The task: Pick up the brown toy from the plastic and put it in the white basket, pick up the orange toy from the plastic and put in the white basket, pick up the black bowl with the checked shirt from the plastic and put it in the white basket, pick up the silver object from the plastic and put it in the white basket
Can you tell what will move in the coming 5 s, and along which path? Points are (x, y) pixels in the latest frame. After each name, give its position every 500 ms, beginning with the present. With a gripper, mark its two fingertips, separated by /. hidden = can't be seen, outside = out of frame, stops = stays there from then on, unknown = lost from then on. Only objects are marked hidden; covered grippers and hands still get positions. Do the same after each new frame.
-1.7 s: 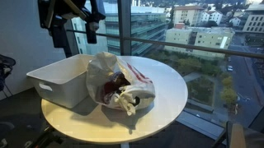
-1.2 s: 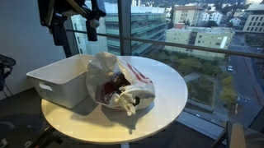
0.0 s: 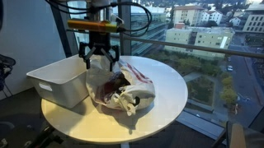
brown plush toy: (120, 82) (120, 82) (120, 83) (120, 85) (118, 83) (117, 81) (101, 60) (85, 37) (81, 75) stops
gripper: (111, 71)/(90, 70) (112, 88)/(94, 85) (124, 84)/(108, 83) (127, 88)/(116, 88) (119, 88)/(116, 88) (109, 81)/(105, 80) (90, 41)/(85, 42) (74, 33)/(71, 35) (83, 42)/(76, 46) (104, 41)/(89, 46) (118, 65)/(99, 64)

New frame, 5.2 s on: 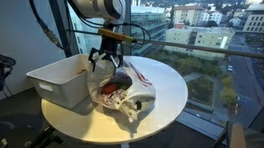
orange plush toy with green leaves: (115, 87) (114, 87) (114, 87) (115, 88) (115, 89) (115, 91) (111, 89) (101, 55) (78, 40) (80, 52) (81, 65)
white plastic bag: (122, 84) (122, 85) (124, 85) (126, 86) (127, 87) (126, 88) (125, 87) stops
gripper: (114, 75)/(95, 72) (124, 90)/(107, 88) (128, 80)/(114, 82) (128, 84)/(114, 86) (126, 87)/(119, 88) (122, 90)/(121, 90) (113, 79)/(111, 79) (100, 38)/(98, 39) (77, 24)/(75, 25) (81, 38)/(76, 41) (100, 36)/(89, 43)

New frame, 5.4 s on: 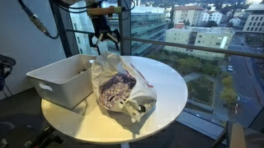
purple checked shirt: (117, 90) (117, 90) (118, 91) (118, 93) (118, 94) (117, 94) (117, 95) (116, 94) (115, 89) (110, 79) (103, 72)
black bowl: hidden hidden hidden hidden hidden hidden hidden hidden (128, 83) (127, 72) (117, 56)
gripper: (118, 50)/(101, 55) (124, 79)/(105, 79) (125, 90)/(107, 88) (126, 94)/(108, 92) (130, 104)/(113, 103) (136, 102)/(120, 102) (131, 106)/(124, 106) (123, 101)/(120, 101) (118, 89)/(116, 88) (114, 64)/(111, 63) (104, 56)/(102, 55)

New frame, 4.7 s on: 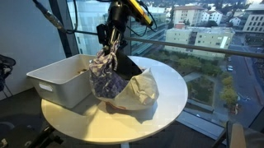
purple checked shirt: (107, 75) (101, 71) (95, 67) (86, 58) (69, 46) (55, 44) (49, 44) (59, 58) (66, 72) (65, 77) (63, 82)
black bowl: (126, 67) (112, 50) (98, 34) (87, 20) hidden hidden (57, 0) (69, 26) (77, 52) (75, 63) (73, 75)
gripper: (111, 59)/(108, 58) (99, 50)/(97, 49) (81, 30)/(78, 29) (67, 16)/(64, 16) outside outside outside (59, 28)/(57, 29) (67, 68)/(64, 69) (69, 69)/(59, 72) (82, 52)/(60, 53)

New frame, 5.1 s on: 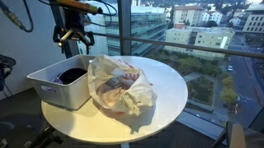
gripper: (88, 54)/(65, 53) (106, 77)/(85, 72) (106, 78)/(85, 74) (89, 87)/(68, 84) (89, 92)/(71, 89) (105, 82)/(89, 80) (115, 86)/(100, 85) (123, 94)/(109, 92) (133, 95)/(119, 93) (139, 94)/(125, 92) (140, 96)/(129, 95)

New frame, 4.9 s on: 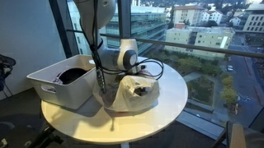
silver object with dark handle: hidden hidden hidden hidden hidden hidden hidden hidden hidden (111, 95) (94, 74)
white plastic bag: (126, 88) (126, 88) (125, 89) (122, 90) (122, 90) (122, 90) (122, 91) (122, 91) (121, 90) (121, 89) (121, 88)
gripper: (140, 96)/(127, 95) (137, 95)/(130, 95) (136, 95)/(123, 94) (129, 93)/(116, 93) (129, 94)/(115, 94) (129, 95)/(114, 95) (128, 98)/(116, 97) (124, 97)/(120, 97) (124, 97)/(119, 97) (115, 89)/(110, 90) (94, 64)/(88, 66)

